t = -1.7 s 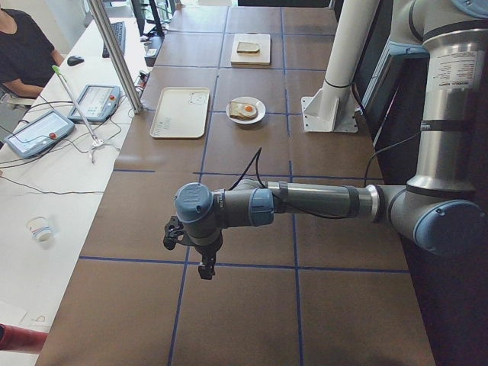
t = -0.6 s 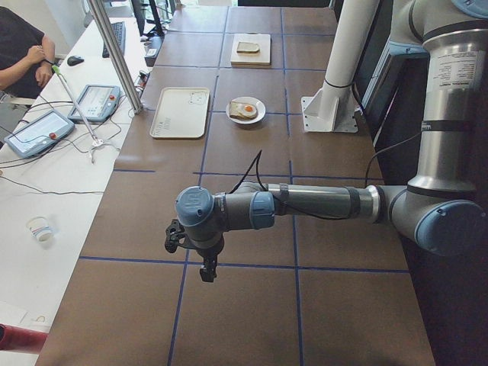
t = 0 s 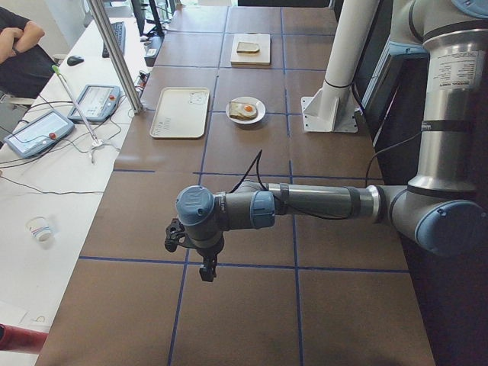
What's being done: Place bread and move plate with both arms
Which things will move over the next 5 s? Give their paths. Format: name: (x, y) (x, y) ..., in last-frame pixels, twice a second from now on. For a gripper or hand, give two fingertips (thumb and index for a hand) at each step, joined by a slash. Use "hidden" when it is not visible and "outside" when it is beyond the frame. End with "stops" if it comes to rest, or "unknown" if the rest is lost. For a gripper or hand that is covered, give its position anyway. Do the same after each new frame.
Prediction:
hand on the left: (19, 30)/(23, 33) (21, 39)/(26, 40) (27, 47)/(32, 47) (39, 51)/(44, 52) (43, 52)/(48, 53) (40, 51)/(46, 52) stops
hand on the right: (13, 52)/(8, 55) (8, 54)/(3, 56) (7, 57)/(3, 58) (18, 60)/(14, 63) (20, 62)/(15, 65) (15, 62)/(11, 66) (11, 62)/(6, 66) stops
robot's right gripper: (243, 0)/outside (239, 4)/outside (237, 24)/(238, 19) (243, 34)/(244, 30) (247, 43)/(248, 38) (248, 45)/(249, 40) (248, 45)/(248, 40) (248, 46)/(249, 41) stops

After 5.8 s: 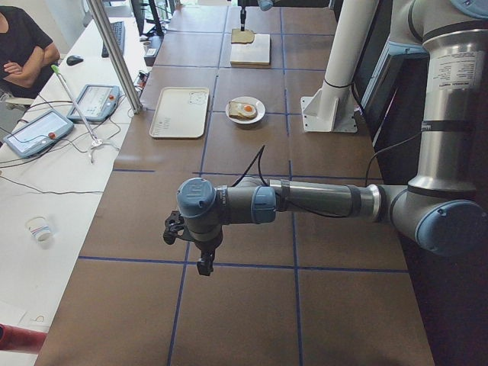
plain bread slice: (242, 36) (243, 56) (243, 77) (243, 95) (244, 100) (244, 105) stops
robot's left gripper: (211, 270)/(219, 242) (211, 269)/(218, 241) (210, 268)/(217, 240) (211, 265)/(217, 237) (212, 266)/(217, 237) (212, 266)/(218, 238) (212, 266)/(218, 237) (210, 262)/(217, 234) (207, 217)/(213, 193) (212, 175)/(214, 154) (217, 147)/(218, 127)
robot's right gripper: (243, 32)/(243, 32) (226, 38)/(227, 38) (232, 70)/(232, 70) (247, 91)/(247, 91) (247, 98)/(247, 98) (245, 100)/(245, 100) (244, 101)/(244, 101) (238, 93)/(239, 92) (227, 74)/(229, 71) (226, 55)/(226, 48) (223, 39)/(222, 31)

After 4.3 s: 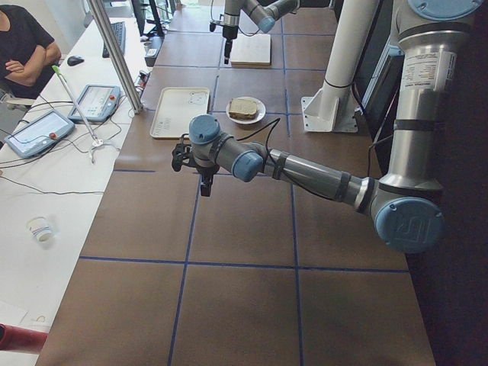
plain bread slice: (243, 107) (243, 107) (243, 107) (243, 107) (243, 107) (243, 107) (243, 107) (243, 107) (243, 107) (243, 103) (242, 93)
white round plate: (246, 111) (246, 111) (246, 111) (246, 111) (246, 111) (246, 111) (245, 110) (245, 110) (245, 109) (245, 106) (243, 97)
toast with fried egg: (243, 111) (243, 111) (243, 111) (243, 111) (243, 111) (243, 111) (243, 110) (243, 110) (243, 110) (243, 106) (242, 97)
robot's left gripper: (208, 193)/(212, 171) (215, 158)/(216, 137) (224, 141)/(223, 122) (239, 129)/(237, 114) (244, 127)/(242, 116) (245, 126)/(243, 117) (246, 126)/(245, 118) (247, 125)/(246, 117) (247, 121)/(246, 116) (246, 116)/(246, 113) (245, 105)/(245, 104)
robot's right gripper: (226, 65)/(228, 59) (224, 47)/(223, 38) (223, 32)/(222, 25) (224, 29)/(223, 22) stops

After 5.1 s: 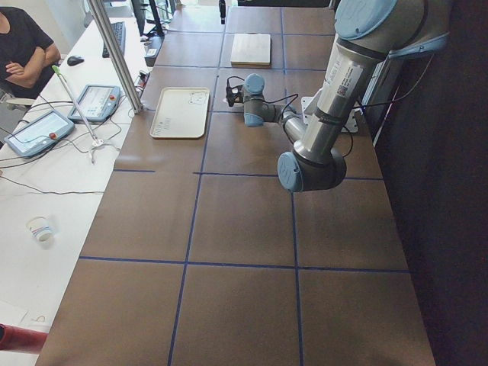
plain bread slice: (242, 91) (229, 84) (212, 82) (184, 89) (178, 96) (176, 102) stops
white round plate: (243, 95) (233, 87) (218, 85) (191, 92) (184, 100) (181, 108) stops
toast with fried egg: (242, 95) (230, 88) (214, 85) (186, 93) (180, 100) (177, 107) stops
robot's left gripper: (244, 103)/(244, 102) (239, 92)/(239, 91) (225, 91)/(224, 91) (199, 99)/(198, 98) (189, 111)/(188, 110) (189, 114)/(189, 112) (184, 122)/(179, 107) (175, 134)/(169, 116) (155, 164)/(153, 142) (129, 213)/(136, 189) (139, 256)/(151, 230)
robot's right gripper: (223, 25)/(222, 19) (223, 25)/(222, 18) (222, 24)/(221, 17) (221, 22)/(220, 16) (221, 22)/(220, 15) (220, 21)/(219, 15) (220, 21)/(219, 14) (221, 21)/(220, 15) (221, 19)/(221, 12) (224, 14)/(223, 6) (228, 9)/(227, 2)

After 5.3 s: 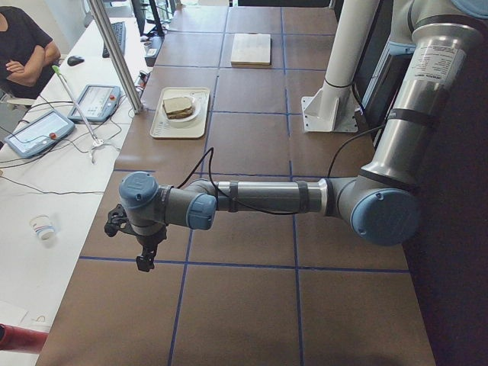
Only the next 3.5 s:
robot's left gripper: (152, 267)/(164, 240) (209, 275)/(215, 247) (224, 278)/(229, 250) stops
robot's right gripper: (231, 8)/(230, 1) (236, 7)/(235, 0) (241, 6)/outside (247, 8)/(248, 2) (248, 4)/outside (245, 2)/outside stops

